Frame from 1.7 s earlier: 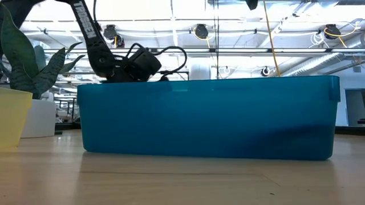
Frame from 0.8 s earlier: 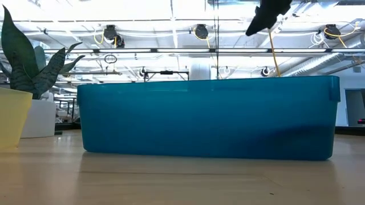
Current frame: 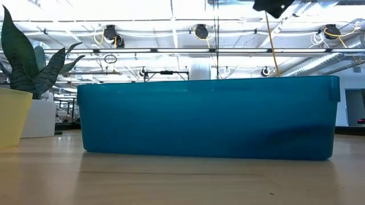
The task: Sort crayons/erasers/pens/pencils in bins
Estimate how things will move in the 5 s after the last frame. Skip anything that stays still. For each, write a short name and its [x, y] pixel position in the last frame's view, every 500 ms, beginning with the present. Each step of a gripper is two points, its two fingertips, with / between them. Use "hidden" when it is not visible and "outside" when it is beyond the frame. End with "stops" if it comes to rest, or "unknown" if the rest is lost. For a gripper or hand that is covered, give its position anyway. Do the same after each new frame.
black pen: [55, 133] [55, 133] [55, 133] [55, 133] [55, 133] [55, 133] [58, 133] [64, 132] [73, 132] [78, 133] [78, 133]
robot's left gripper: outside outside outside [145, 14]/outside [124, 68]/[137, 66] [86, 107]/[87, 108] [53, 129]/[47, 132] [51, 136]/[50, 137] [97, 119]/[97, 119] [114, 109]/[114, 109] [95, 130]/[95, 132]
robot's right gripper: outside/[259, 10] outside outside/[264, 3] outside/[259, 3] outside outside outside outside outside outside outside

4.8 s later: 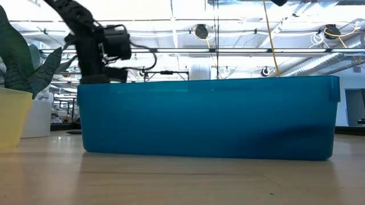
robot's left gripper: [106, 118]/[105, 118] [96, 137]/[96, 138] [111, 133]/[112, 133] [145, 104]/[145, 103] [141, 38]/[142, 37] outside outside [64, 23]/[76, 4] [149, 53]/[156, 43] [128, 64]/[133, 57] [127, 63]/[132, 58]
robot's right gripper: outside outside outside/[230, 2] outside/[228, 4] outside/[231, 2] outside/[233, 1] outside/[248, 8] [260, 5]/[251, 21] [205, 42]/[212, 51] [162, 81]/[174, 85] [175, 119]/[190, 124]

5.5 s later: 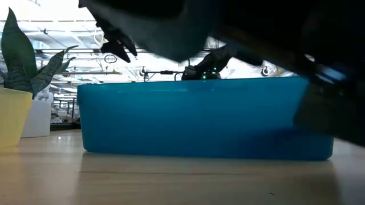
robot's left gripper: [130, 62]/[136, 56] [138, 64]/[146, 57] [149, 92]/[152, 91] [159, 112]/[158, 114] [157, 109]/[158, 107] [162, 116]/[163, 117] [158, 126]/[159, 127] [147, 135]/[147, 135] [159, 135]/[159, 135] [165, 134]/[165, 134] [172, 142]/[172, 143]
robot's right gripper: [184, 128]/[199, 132] [164, 107]/[174, 120] [178, 73]/[182, 76] [199, 7]/[200, 16] [200, 3]/[203, 12] [204, 9]/[206, 21] [203, 14]/[206, 26] [202, 9]/[205, 23] outside/[208, 13] outside outside

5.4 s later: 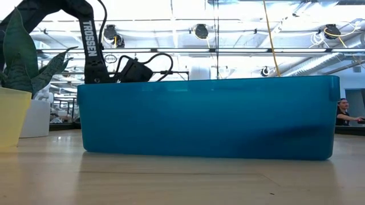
robot's left gripper: [175, 142]/[175, 143] [182, 101]/[182, 101] [166, 15]/[166, 14] outside outside outside [126, 4]/outside [138, 36]/[141, 35] [144, 41]/[148, 40] [125, 11]/[127, 7] [89, 12]/[87, 6]
robot's right gripper: outside outside outside outside outside outside outside outside [276, 5]/[275, 6] outside/[297, 0] [303, 14]/[301, 16]

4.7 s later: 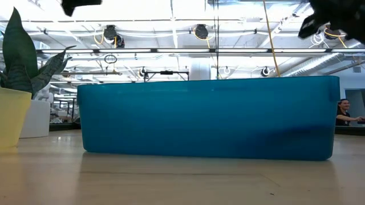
robot's left gripper: [106, 3]/outside [88, 17]/[85, 11] [76, 18]/[73, 12] [84, 7]/outside outside [73, 19]/[64, 14] [77, 43]/[68, 39] [81, 49]/[74, 45] [82, 42]/[75, 38] stops
robot's right gripper: outside [302, 24]/[300, 25] [301, 27]/[300, 28] [301, 34]/[299, 35] [301, 36]/[299, 38] [301, 37]/[299, 38] [301, 37]/[299, 38] [298, 44]/[296, 45] [292, 47]/[290, 48] [290, 54]/[289, 54] [287, 57]/[286, 58]

